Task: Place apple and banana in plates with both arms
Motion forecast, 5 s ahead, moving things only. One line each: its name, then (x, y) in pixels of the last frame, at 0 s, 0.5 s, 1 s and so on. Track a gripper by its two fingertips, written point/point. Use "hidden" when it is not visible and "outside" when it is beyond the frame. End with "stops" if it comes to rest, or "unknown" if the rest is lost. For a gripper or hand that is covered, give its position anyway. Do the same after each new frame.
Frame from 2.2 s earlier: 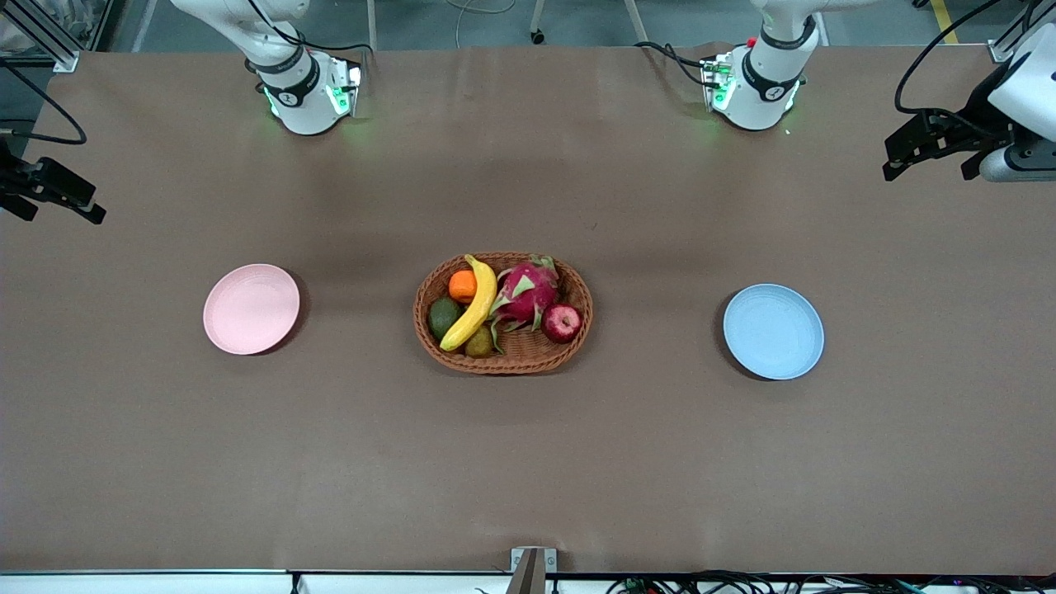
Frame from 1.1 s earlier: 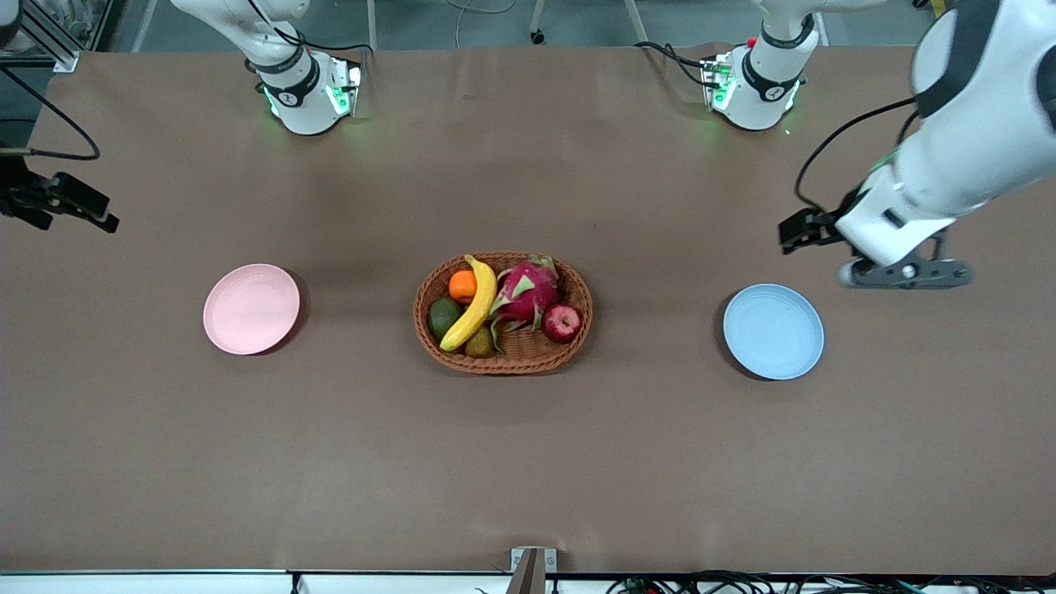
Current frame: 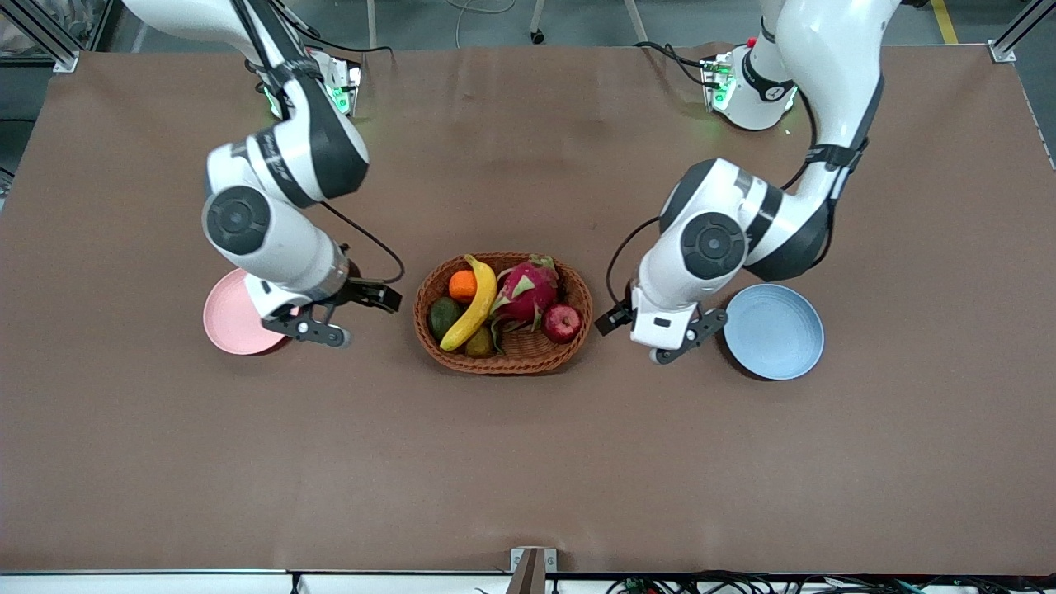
yellow banana: (474, 305) (474, 305) (474, 305) (474, 305) (474, 305) (474, 305) (474, 305) (474, 305) (474, 303) (463, 296) (384, 302)
red apple: (563, 323) (563, 323) (563, 323) (563, 323) (563, 323) (569, 317) (633, 317) (714, 320) (768, 318) hidden hidden
robot's left gripper: (607, 326)/(647, 298) (571, 340)/(603, 307) (554, 344)/(582, 310) (546, 344)/(572, 311) (547, 340)/(568, 313) (550, 339)/(572, 310) (609, 335)/(634, 303) (719, 340)/(748, 310) (770, 334)/(802, 308) (768, 329)/(798, 305) (780, 332)/(810, 307)
robot's right gripper: (345, 295)/(392, 306) (407, 304)/(444, 325) (449, 301)/(478, 320) (448, 303)/(475, 322) (452, 305)/(476, 323) (457, 306)/(480, 324) (458, 307)/(479, 323) (460, 308)/(478, 322) (464, 310)/(479, 319) (459, 298)/(475, 307) (349, 322)/(367, 329)

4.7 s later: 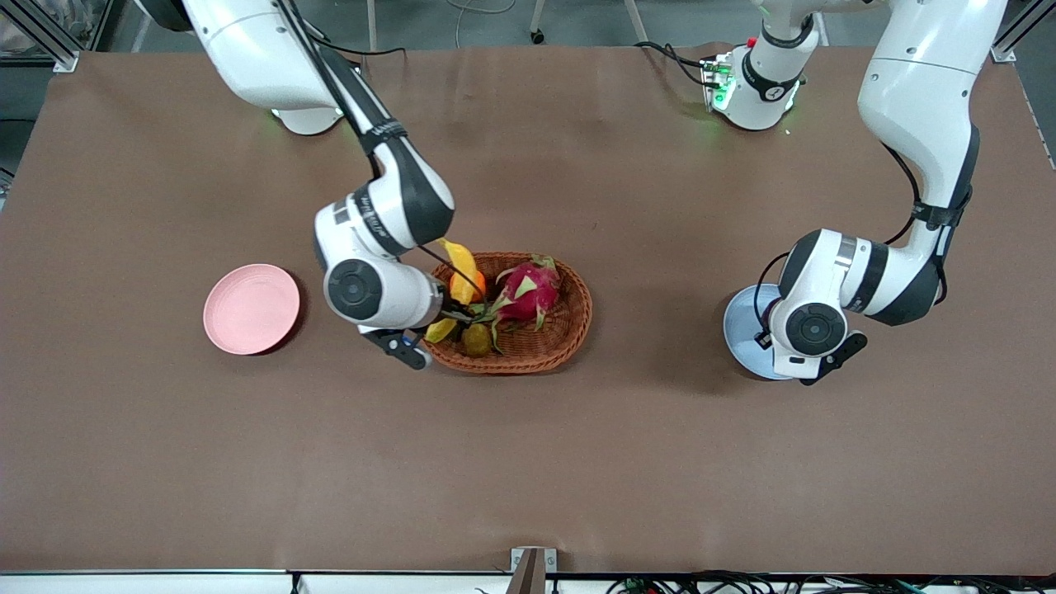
yellow banana: (455, 292) (340, 307) (232, 320) (224, 310) (233, 310) (242, 306) stops
robot's left gripper: (772, 329)/(803, 305) (781, 333)/(810, 308) (779, 342)/(812, 310) (771, 351)/(807, 316) (818, 324)/(877, 297) (865, 243)/(940, 236) (872, 200)/(944, 198) (868, 178)/(941, 178) (875, 177)/(948, 180) stops
robot's right gripper: (444, 298)/(460, 308) (280, 337)/(299, 342) (227, 320)/(247, 322) (221, 314)/(239, 316) (230, 313)/(248, 315) (237, 307)/(254, 309) (216, 310)/(259, 315) (101, 322)/(158, 329) (37, 305)/(101, 314) outside/(57, 275) outside/(59, 262)

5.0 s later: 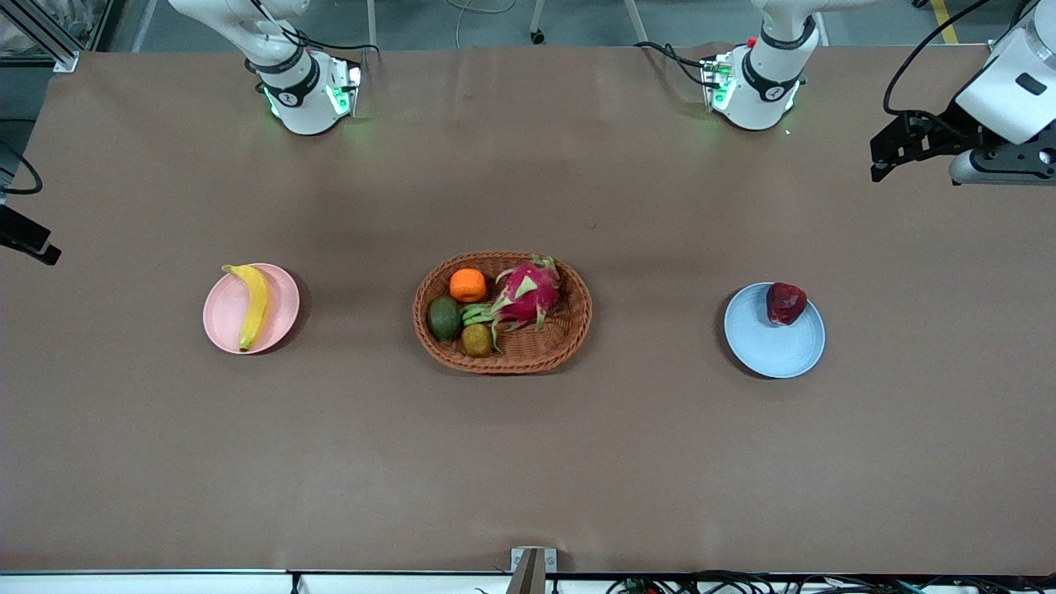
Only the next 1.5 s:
robot's right gripper: outside/(59, 261) (20, 228)/(86, 235) stops

